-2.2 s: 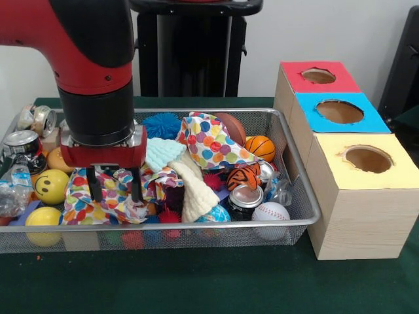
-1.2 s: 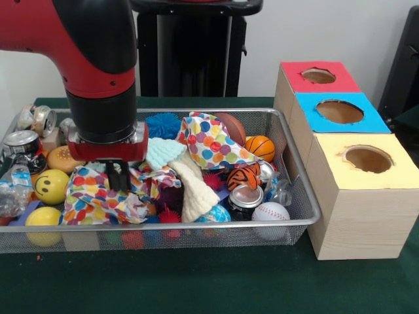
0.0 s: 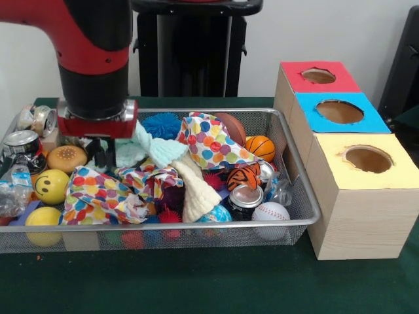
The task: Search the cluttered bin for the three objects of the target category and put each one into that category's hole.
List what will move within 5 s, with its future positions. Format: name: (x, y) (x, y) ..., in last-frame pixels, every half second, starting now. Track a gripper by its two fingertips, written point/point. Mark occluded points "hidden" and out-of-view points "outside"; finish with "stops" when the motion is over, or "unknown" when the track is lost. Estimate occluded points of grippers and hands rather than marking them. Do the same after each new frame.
gripper: (102, 169)/(102, 169) (98, 122)/(94, 122) (87, 133)/(57, 131) (96, 137)/(68, 136) (112, 143)/(85, 143) (126, 155)/(99, 156) (130, 165)/(102, 165) (134, 171)/(107, 172) (149, 180)/(124, 182) (151, 184)/(125, 186) (150, 189)/(124, 191)

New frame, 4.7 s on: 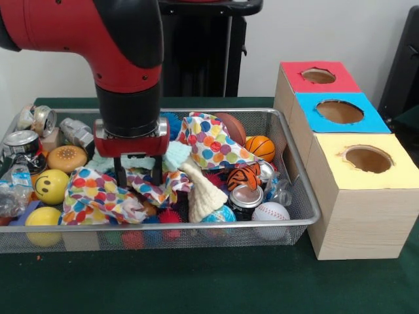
polka-dot crumpled paper: (120, 196) (122, 197) (119, 197) (113, 197) (102, 197) (92, 200) (102, 200) (101, 198) (116, 146) (119, 118) (139, 126)
gripper: (150, 186)/(124, 188) (150, 191)/(124, 193) (142, 190)/(115, 191) (126, 188)/(98, 188) (123, 195)/(96, 196) (118, 209)/(94, 210) (113, 213)/(113, 213) (114, 208)/(114, 208) (121, 153)/(121, 153) (124, 119)/(124, 119) (146, 128)/(146, 128)

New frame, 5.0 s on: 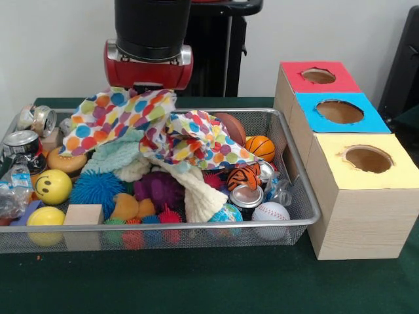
polka-dot crumpled paper: (139, 126) (172, 111) (217, 93) (268, 92) (307, 95) (337, 106) (334, 114) (335, 114) (341, 114) (357, 110) (369, 128)
gripper: (146, 128)/(146, 128) (180, 110)/(180, 110) (231, 94)/(231, 94) (271, 97)/(271, 97) (313, 100)/(313, 100) (334, 116)/(334, 116) (332, 124)/(332, 124) (332, 124)/(332, 124) (342, 124)/(342, 124) (366, 112)/(366, 112) (375, 141)/(375, 141)

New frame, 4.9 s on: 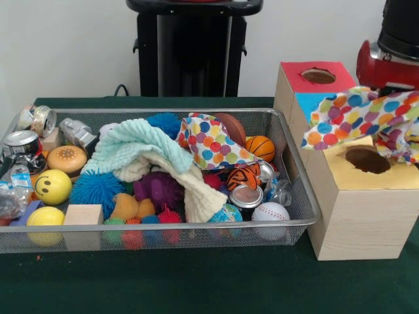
polka-dot crumpled paper: (370, 123) (366, 149) (363, 162) (362, 152) (359, 142) (361, 151) (361, 153) (363, 158) (366, 164) stops
gripper: (375, 140)/(375, 140) (371, 174)/(371, 174) (369, 173)/(369, 173) (361, 158)/(361, 158) (355, 156)/(355, 156) (354, 178)/(354, 178) (354, 179)/(354, 179) (356, 191)/(356, 191) stops

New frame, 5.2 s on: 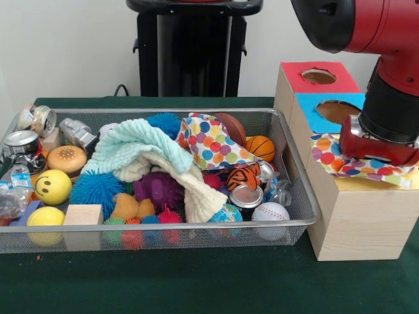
polka-dot crumpled paper: (366, 164) (365, 164) (364, 164) (363, 159) (367, 127) (368, 102) (359, 107) (346, 131) (336, 141) (336, 144) (339, 144)
gripper: (357, 192)/(353, 191) (355, 191)/(355, 191) (355, 191)/(355, 191) (352, 186)/(352, 186) (356, 145)/(356, 145) (369, 107)/(369, 107) (352, 115)/(352, 115) (325, 142)/(325, 142) (313, 154)/(313, 154) (313, 159)/(313, 159) (315, 160)/(315, 160)

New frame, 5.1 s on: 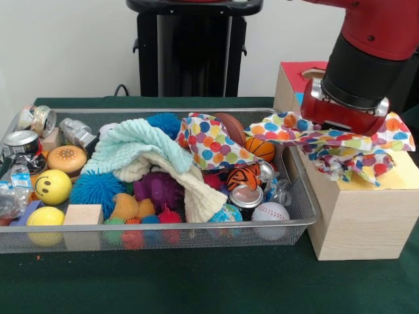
polka-dot crumpled paper: (339, 144) (349, 142) (362, 146) (363, 155) (341, 181) (344, 182) (345, 166) (344, 161) (350, 161) (351, 160) (354, 150)
gripper: (316, 160)/(316, 160) (330, 158)/(330, 158) (348, 161)/(348, 161) (351, 171)/(351, 171) (376, 193)/(346, 187) (378, 191)/(348, 185) (373, 173)/(345, 168) (373, 170)/(347, 165) (359, 167)/(359, 167) (359, 167)/(359, 167) (360, 158)/(360, 158)

